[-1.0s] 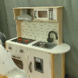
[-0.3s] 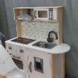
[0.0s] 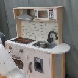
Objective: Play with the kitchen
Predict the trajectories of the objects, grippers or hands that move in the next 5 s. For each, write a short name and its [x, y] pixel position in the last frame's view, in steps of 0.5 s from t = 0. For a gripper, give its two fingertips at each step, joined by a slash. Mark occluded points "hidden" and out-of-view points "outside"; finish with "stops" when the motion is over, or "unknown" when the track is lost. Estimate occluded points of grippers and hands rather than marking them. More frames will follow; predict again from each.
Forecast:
robot gripper: [5, 47]/[10, 52] [8, 49]/[13, 55] [6, 47]/[11, 53] [6, 47]/[11, 54] [6, 48]/[11, 54] [5, 47]/[10, 53] [4, 47]/[9, 53] [7, 45]/[10, 51] [8, 46]/[11, 51] [9, 46]/[11, 50] [9, 46]/[11, 50]

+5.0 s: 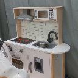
robot gripper: [9, 46]/[11, 50] [9, 46]/[11, 51] [9, 45]/[12, 52] [9, 45]/[11, 52] [9, 46]/[11, 50] [9, 46]/[11, 49] [9, 47]/[11, 49] [9, 47]/[11, 49] [8, 47]/[11, 49] [8, 47]/[11, 49] [8, 48]/[11, 49]

